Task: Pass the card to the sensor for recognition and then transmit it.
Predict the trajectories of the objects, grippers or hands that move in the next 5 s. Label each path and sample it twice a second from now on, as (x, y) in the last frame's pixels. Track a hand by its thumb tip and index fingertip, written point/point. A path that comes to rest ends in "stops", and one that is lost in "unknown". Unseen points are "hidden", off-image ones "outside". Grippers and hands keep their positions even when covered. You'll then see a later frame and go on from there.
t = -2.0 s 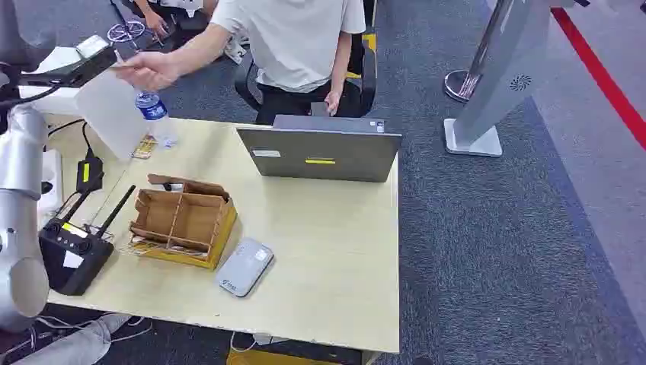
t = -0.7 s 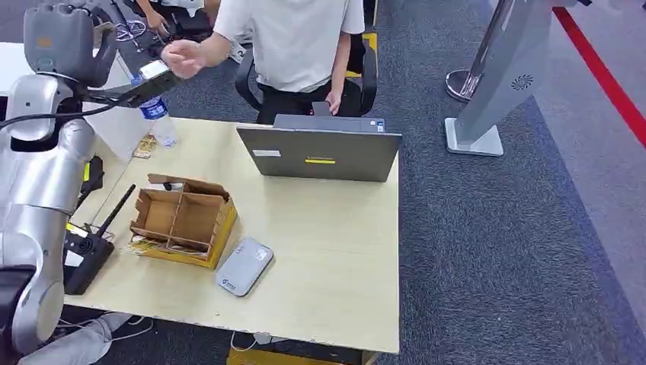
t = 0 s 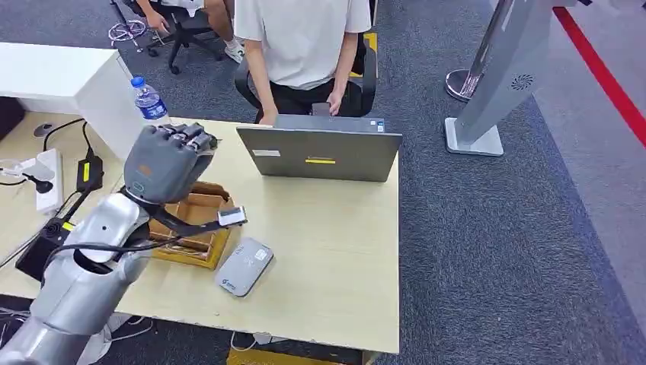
gold patterned card: (210, 142) (240, 210) (246, 228) (251, 245) (257, 244) (227, 167) (176, 78) (185, 85) (199, 105) (226, 126) (240, 134)
robot hand: (211, 149)/(211, 138) (245, 212)/(252, 204) (249, 231)/(256, 223) (253, 251)/(260, 242) (260, 249)/(266, 240) (231, 168)/(232, 157) (179, 77)/(176, 67) (186, 91)/(180, 66) (193, 121)/(177, 63) (189, 186)/(169, 131) (178, 257)/(178, 202)
human hand on the left: (272, 127)/(264, 132) (274, 127)/(268, 133) (265, 120)/(259, 127) (256, 113)/(251, 121) (248, 117)/(242, 127) (233, 128)/(225, 141) (203, 102)/(198, 122) (183, 73)/(186, 106) (186, 88)/(195, 122) (222, 116)/(221, 139) (245, 130)/(235, 145)

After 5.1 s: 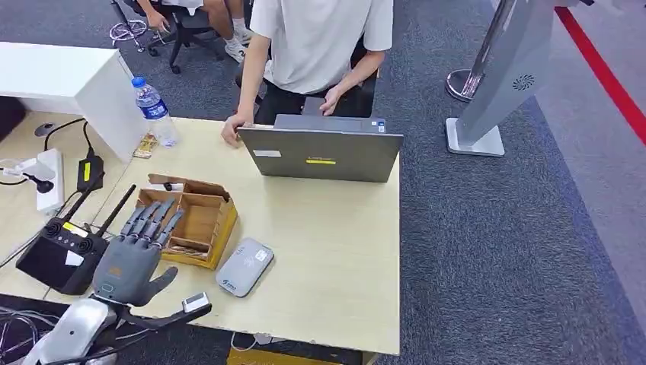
robot hand: (176, 269)/(183, 211) (166, 269)/(169, 212) (171, 262)/(170, 204) (178, 260)/(175, 205) (183, 259)/(180, 207) (185, 254)/(184, 215) (181, 240)/(184, 233) (178, 238)/(181, 226) (179, 235)/(179, 209) (177, 253)/(175, 202) (181, 254)/(177, 197)
human hand on the left: (244, 129)/(235, 144) (244, 128)/(235, 141) (245, 128)/(237, 140) (245, 128)/(237, 140) (245, 128)/(237, 140) (244, 129)/(235, 141) (238, 134)/(225, 148) (238, 134)/(226, 148) (237, 132)/(227, 146) (217, 132)/(218, 145) (220, 135)/(221, 147)

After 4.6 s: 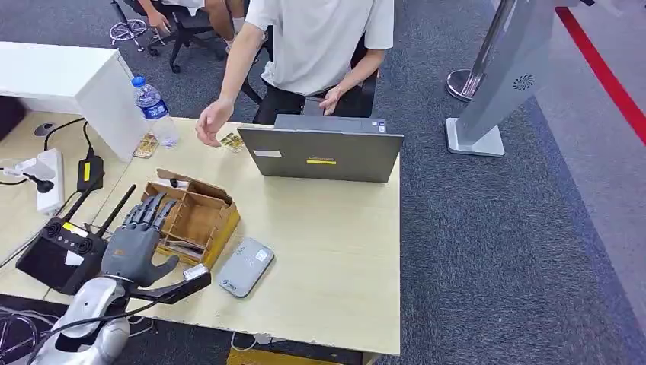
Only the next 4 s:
gold patterned card: (170, 245) hidden hidden hidden (193, 235) (197, 226) (182, 159) (150, 42) (181, 55)
robot hand: (177, 258)/(174, 201) (182, 253)/(178, 197) (187, 247)/(182, 193) (192, 241)/(187, 198) (190, 233)/(190, 224) (187, 226)/(188, 217) (164, 164)/(167, 156) (137, 47)/(132, 35) (152, 48)/(119, 2)
human hand on the left: (212, 132)/(216, 145) (222, 136)/(223, 148) (233, 140)/(229, 150) (241, 143)/(234, 152) (241, 143)/(234, 152) (241, 143)/(233, 152) (230, 140)/(229, 151) (156, 86)/(172, 105) (161, 61)/(179, 89)

